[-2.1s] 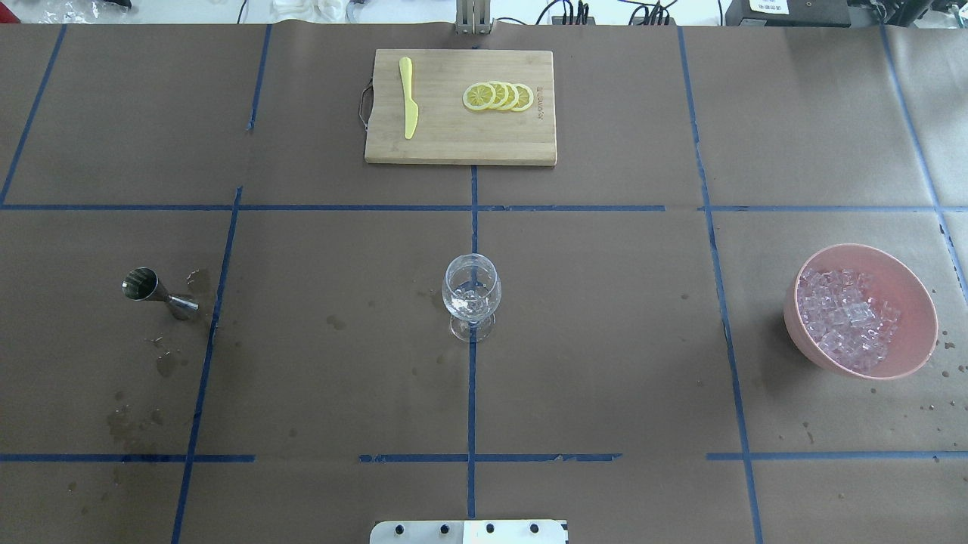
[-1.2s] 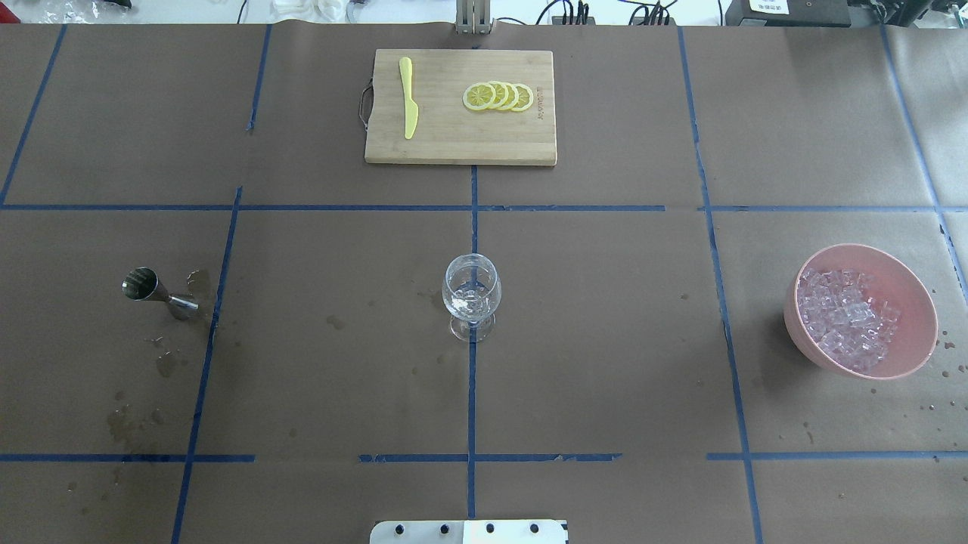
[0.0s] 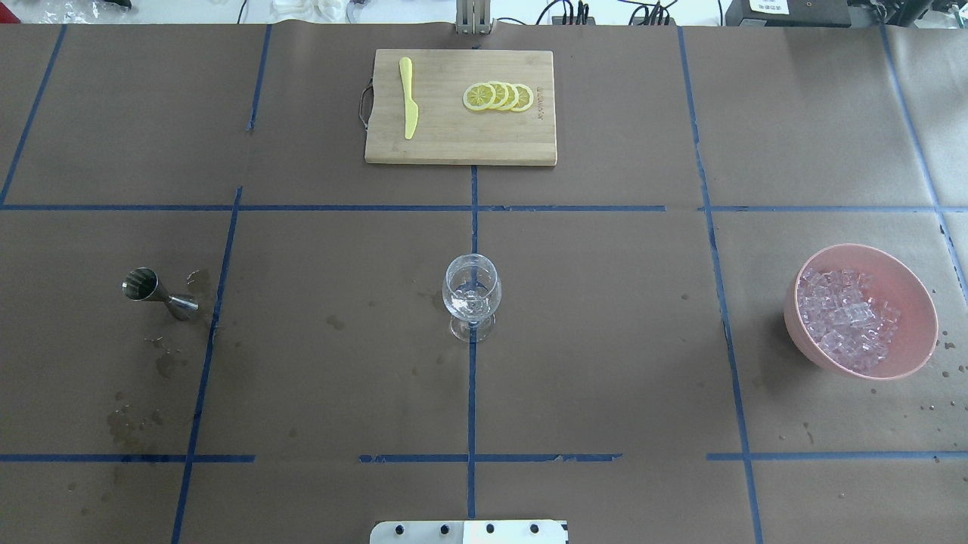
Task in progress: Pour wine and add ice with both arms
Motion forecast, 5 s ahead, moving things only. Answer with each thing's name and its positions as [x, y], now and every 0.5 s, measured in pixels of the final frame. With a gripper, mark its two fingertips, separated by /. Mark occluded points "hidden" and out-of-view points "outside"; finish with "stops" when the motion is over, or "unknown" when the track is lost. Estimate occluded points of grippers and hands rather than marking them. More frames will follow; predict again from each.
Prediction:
steel double-cone jigger: [160, 293] [160, 293] [160, 293] [160, 293] [160, 293] [160, 293] [160, 293] [160, 293] [161, 292] [170, 289] [189, 282]
robot's left gripper: outside [43, 147]/[92, 172] [106, 208]/[163, 225] [110, 257]/[171, 269] [103, 273]/[164, 281] [117, 286]/[175, 294] [141, 289]/[174, 293] [152, 291]/[185, 295] [158, 291]/[186, 295] [164, 288]/[176, 290] [165, 282]/[177, 285]

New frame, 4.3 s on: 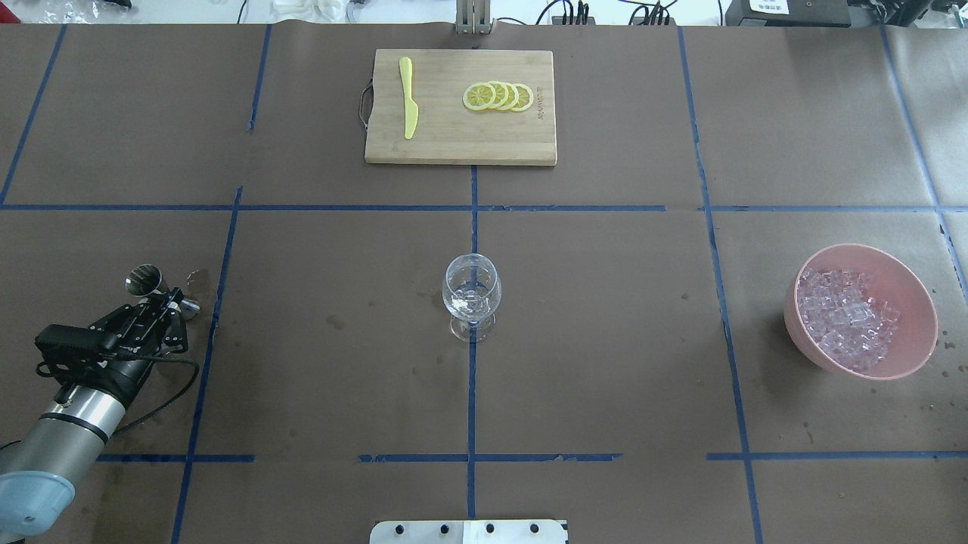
steel double-cone jigger: [162, 292] [181, 285] [201, 278] [220, 271] [248, 264] [277, 258] [306, 251] [347, 245] [384, 238] [406, 233] [411, 233]
robot's left gripper: [166, 290]/[179, 292] [162, 284]/[175, 286] [178, 276]/[191, 280] [228, 264]/[241, 269] [287, 256]/[299, 261] [309, 252]/[321, 257] [313, 250]/[326, 256] [340, 244]/[353, 251] [378, 236]/[390, 245] [392, 223]/[404, 233] [405, 221]/[414, 231]

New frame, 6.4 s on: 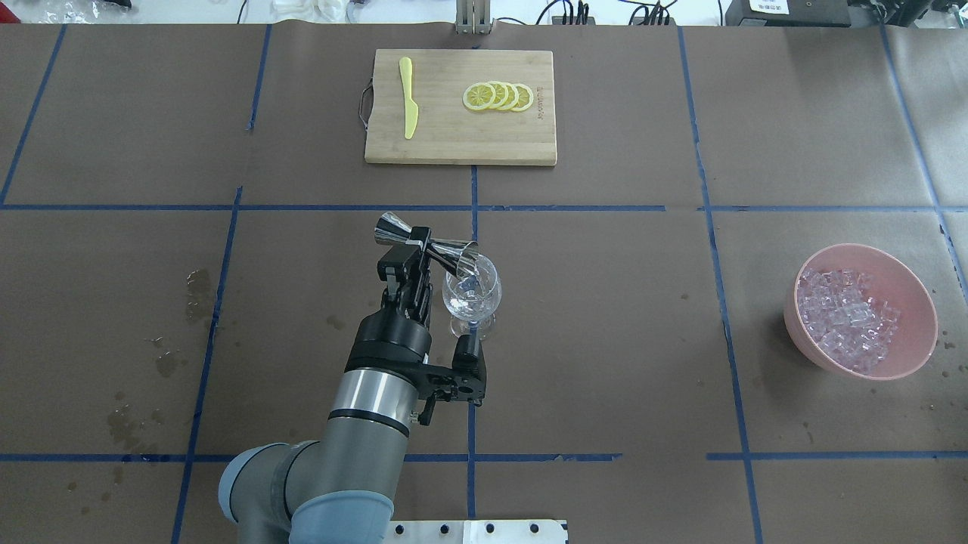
steel double-cone jigger: [427, 245] [429, 243] [432, 241] [428, 234] [415, 225] [378, 219] [304, 229] [213, 257] [148, 272] [136, 273] [133, 281]
robot's left gripper: [423, 230]/[426, 240] [426, 227]/[427, 237] [429, 225]/[429, 235] [429, 223]/[428, 234] [417, 207]/[420, 218] [379, 196]/[385, 207] [297, 207]/[306, 218] [215, 238]/[227, 250] [154, 260]/[167, 271] [148, 265]/[161, 274] [146, 280]/[157, 286]

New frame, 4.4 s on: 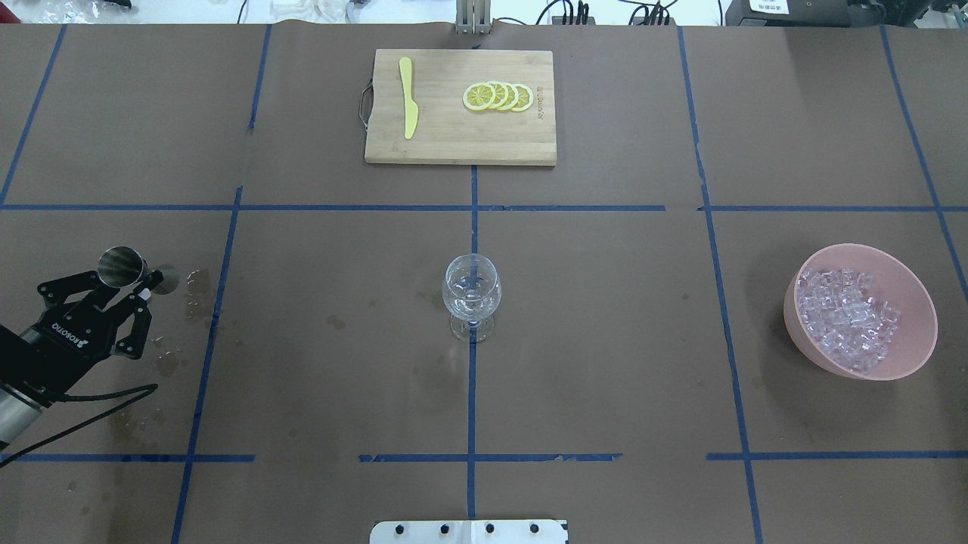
steel double-cone jigger: [136, 272] [133, 280] [131, 281] [145, 290] [164, 304] [169, 310] stops
robot's left gripper: [148, 264]/[161, 273] [146, 279]/[157, 286] [134, 277]/[146, 281] [153, 286]/[165, 290] [180, 307]/[192, 311] [184, 313]/[196, 318] [184, 313]/[195, 318] [184, 312]/[195, 317] [182, 313]/[194, 317] [182, 313]/[194, 318] [165, 308]/[204, 325]

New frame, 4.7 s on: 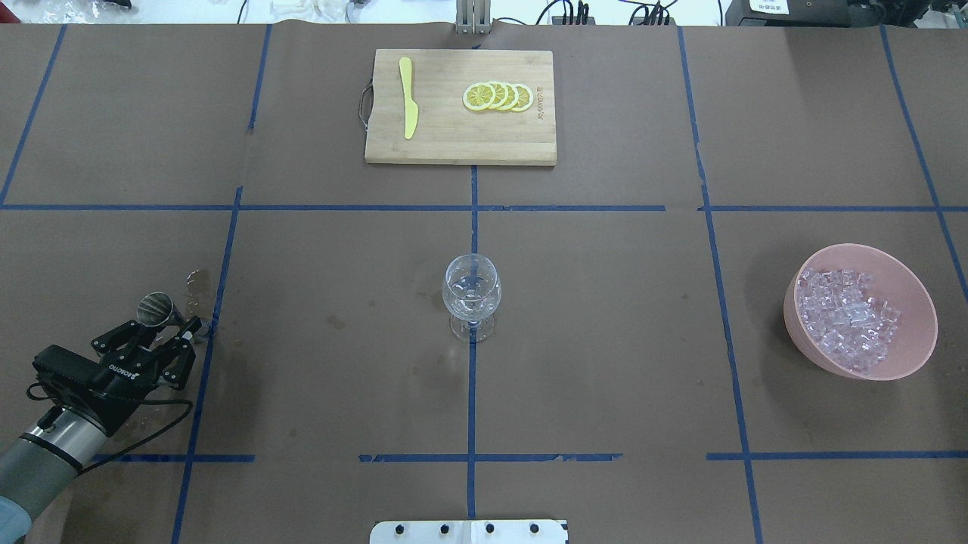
robot's left gripper: [176, 311]/[198, 321] [152, 302]/[204, 323] [136, 280]/[192, 298] [118, 223]/[176, 247] [60, 141]/[120, 172] outside outside outside stops
robot's right gripper: outside outside outside outside outside outside outside outside outside [890, 269]/[941, 260] [830, 306]/[878, 297]

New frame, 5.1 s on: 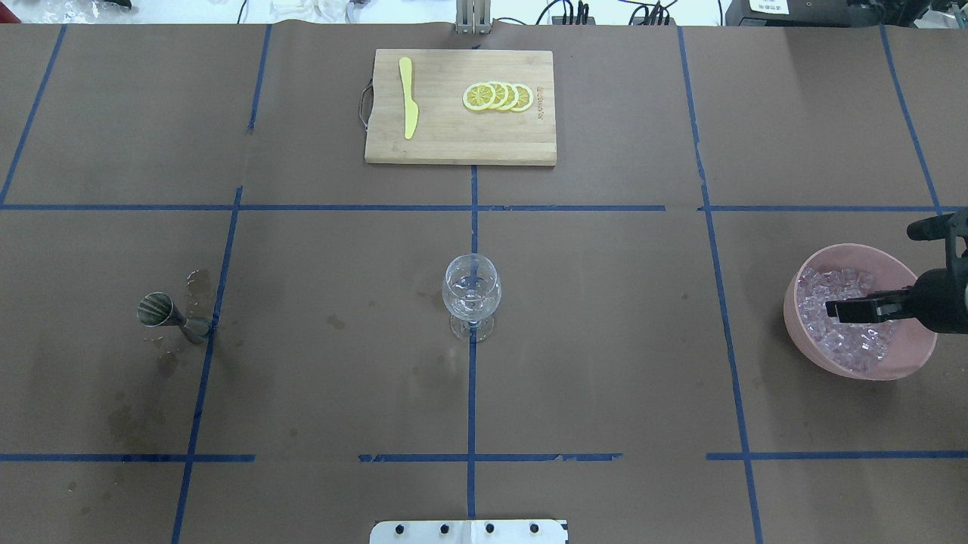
robot's right gripper: [827, 314]/[873, 304] [836, 330]/[880, 321] [842, 334]/[873, 327] [851, 323]/[851, 323] [849, 314]/[849, 314] [829, 315]/[859, 305] [819, 309]/[859, 295] [827, 312]/[864, 300] [829, 312]/[861, 301] [832, 313]/[859, 304] [839, 311]/[849, 307]

